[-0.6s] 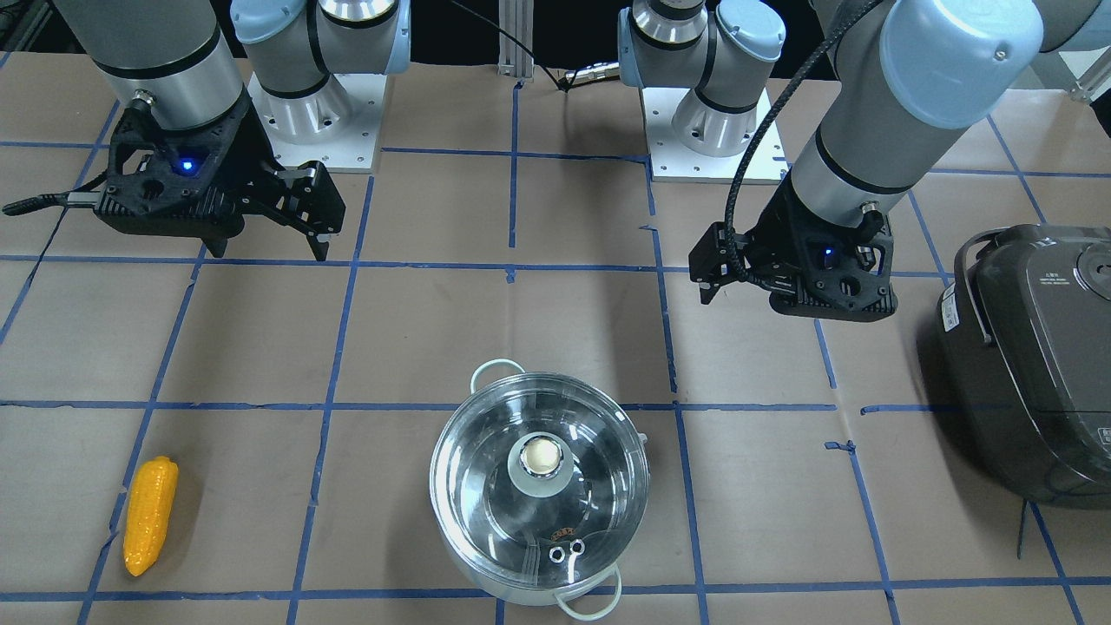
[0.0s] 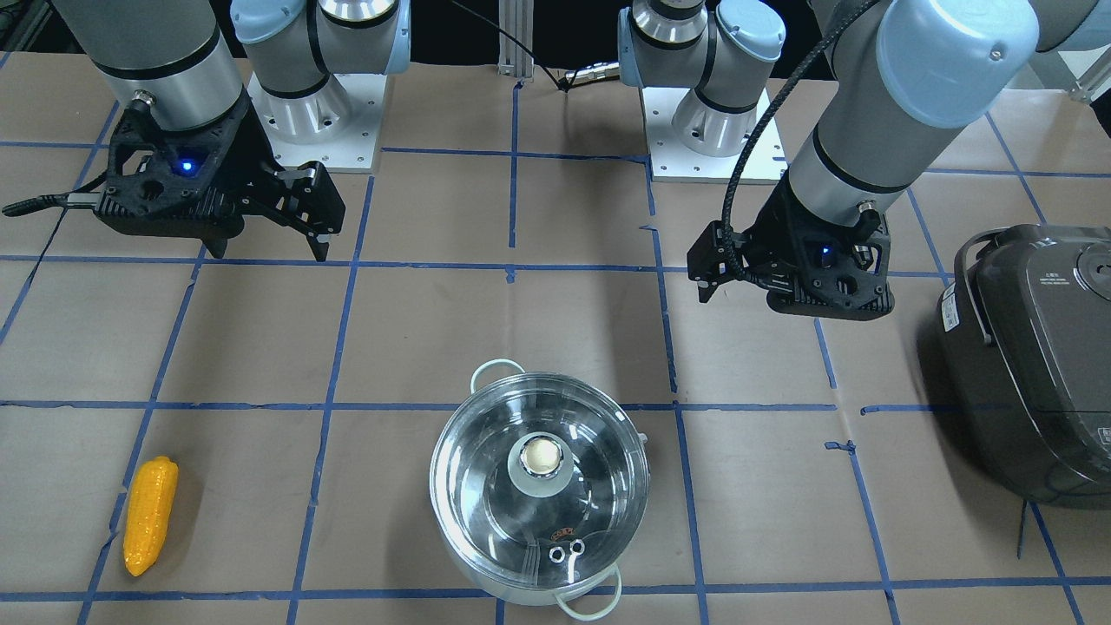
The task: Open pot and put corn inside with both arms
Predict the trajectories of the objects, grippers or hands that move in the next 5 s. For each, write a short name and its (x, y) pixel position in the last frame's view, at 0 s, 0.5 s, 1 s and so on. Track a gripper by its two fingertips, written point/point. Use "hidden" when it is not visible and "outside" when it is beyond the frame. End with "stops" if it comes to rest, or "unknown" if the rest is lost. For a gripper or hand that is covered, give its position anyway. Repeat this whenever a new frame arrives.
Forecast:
yellow corn cob: (149, 514) (149, 514) (149, 514) (149, 514) (149, 514) (144, 509) (121, 487) (152, 470) (335, 470) (492, 481) (530, 496)
glass pot lid: (540, 479) (540, 479) (540, 479) (540, 479) (540, 479) (540, 478) (540, 475) (564, 464) (655, 435) (806, 449) (817, 464)
robot's left gripper: (786, 303)/(704, 296) (786, 308)/(702, 300) (715, 343)/(630, 326) (650, 412)/(570, 394) (587, 456)/(507, 441) (571, 468)/(492, 454) (557, 459)/(510, 451) (576, 434)/(530, 427) (671, 404)/(623, 400) (845, 426)/(798, 431) (852, 453)/(814, 459)
robot's right gripper: (322, 256)/(229, 253) (253, 283)/(160, 274) (137, 391)/(47, 387) (156, 503)/(76, 508) (192, 510)/(121, 516) (175, 515)/(141, 518) (146, 504)/(111, 507) (156, 464)/(115, 468) (355, 461)/(313, 465) (515, 476)/(479, 479) (557, 488)/(522, 491)

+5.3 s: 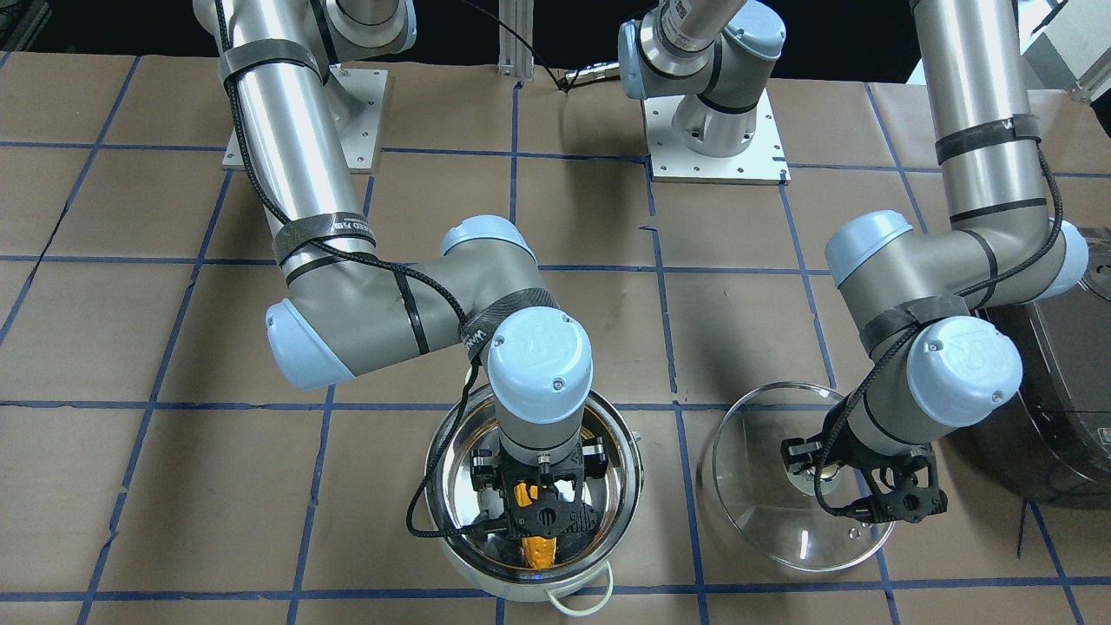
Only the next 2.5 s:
glass pot lid: (802, 476) (788, 493) stops
robot's left gripper: (832, 460)/(796, 466) (815, 474)/(779, 481) (854, 460)/(785, 470) (856, 343)/(777, 350) (841, 243)/(760, 247) (849, 247)/(765, 248)
robot's right gripper: (569, 482)/(508, 488) (544, 416)/(461, 422) (407, 310)/(316, 308) (347, 254)/(255, 251) stops

